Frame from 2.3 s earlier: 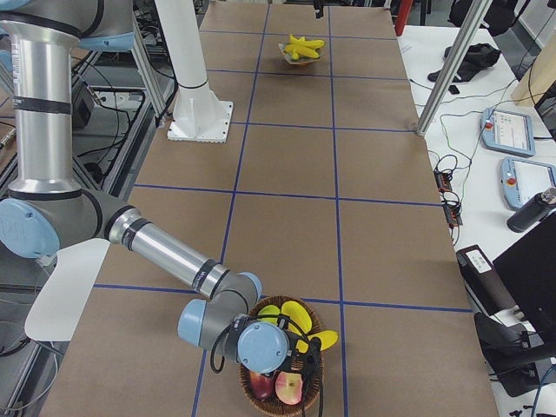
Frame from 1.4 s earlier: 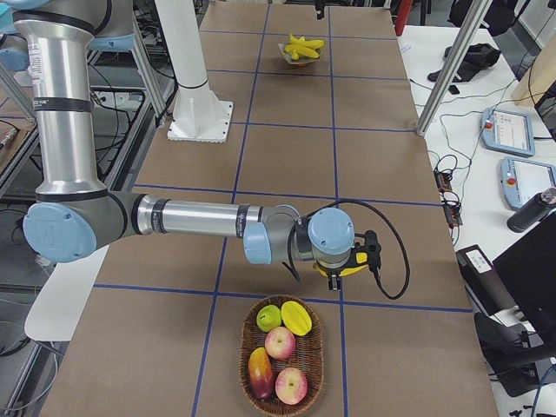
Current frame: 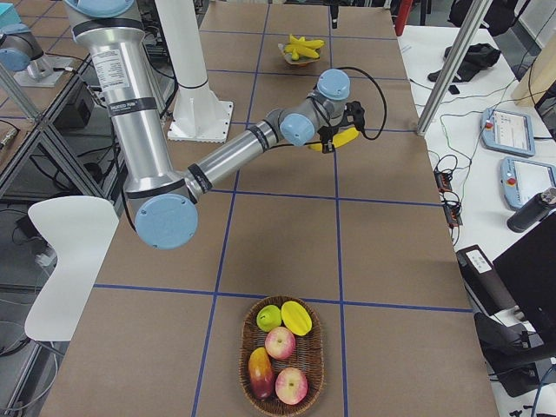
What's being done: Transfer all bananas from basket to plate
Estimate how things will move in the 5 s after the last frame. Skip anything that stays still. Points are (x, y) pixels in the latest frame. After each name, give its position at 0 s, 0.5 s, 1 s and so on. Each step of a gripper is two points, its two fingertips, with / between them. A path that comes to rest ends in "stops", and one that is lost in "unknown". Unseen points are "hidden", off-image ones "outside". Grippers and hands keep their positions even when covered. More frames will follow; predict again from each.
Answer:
yellow banana: (335, 140) (325, 118) (316, 96) (311, 82) (311, 75) (311, 72) (311, 70) (311, 68) stops
robot's left gripper: (334, 26)/(334, 29) (335, 31)/(336, 37) (328, 31)/(332, 37) (314, 35)/(321, 42) (317, 46)/(329, 54) (319, 48)/(332, 57) (321, 50)/(336, 60) (317, 55)/(332, 65) (315, 54)/(331, 64) stops
robot's right gripper: (322, 141)/(325, 151) (306, 113)/(308, 123) (301, 96)/(304, 103) (296, 85)/(299, 92) (298, 79)/(301, 85) (300, 77)/(302, 82) (297, 76)/(300, 81) (299, 74)/(302, 79) stops

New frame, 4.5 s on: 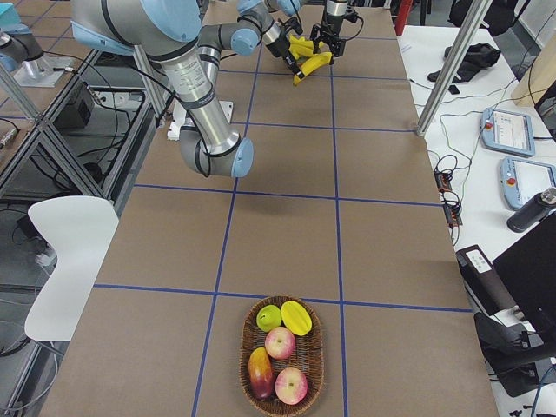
yellow banana: (312, 65) (311, 64) (310, 63) (308, 61) (301, 50) (300, 39) (299, 27) (299, 19) (302, 25) (304, 30) (305, 34)
robot's left gripper: (315, 54)/(330, 64) (317, 58)/(327, 65) (316, 59)/(322, 63) (315, 57)/(321, 62) (311, 48)/(317, 52) (309, 29)/(311, 33) (306, 17)/(305, 21) (306, 22)/(304, 26) (306, 30)/(305, 34) (309, 35)/(308, 39) (312, 39)/(312, 43)
robot's right gripper: (300, 73)/(303, 78) (301, 72)/(304, 77) (300, 69)/(303, 75) (296, 66)/(301, 78) (290, 72)/(295, 85) (296, 85)/(301, 97) (305, 99)/(310, 112) (309, 108)/(313, 122) (312, 113)/(316, 128) stops

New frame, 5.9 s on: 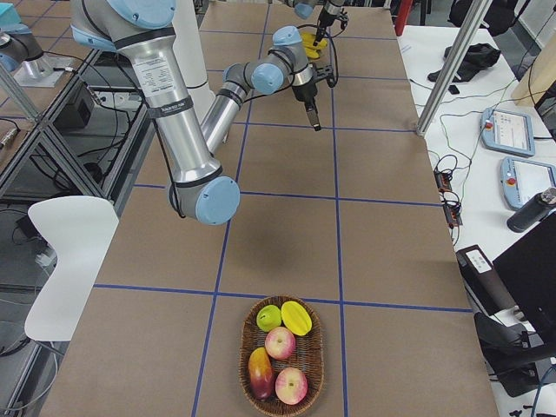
robot's left gripper: (315, 41)/(314, 45) (317, 37)/(315, 46) (319, 31)/(316, 39) (327, 13)/(324, 21) outside/(327, 5) outside outside outside outside outside outside
robot's right gripper: (315, 115)/(318, 130) (316, 115)/(319, 130) (320, 116)/(323, 132) (330, 145)/(331, 165) (331, 185)/(332, 210) (324, 202)/(324, 229) (320, 209)/(321, 236) (319, 217)/(319, 244) stops

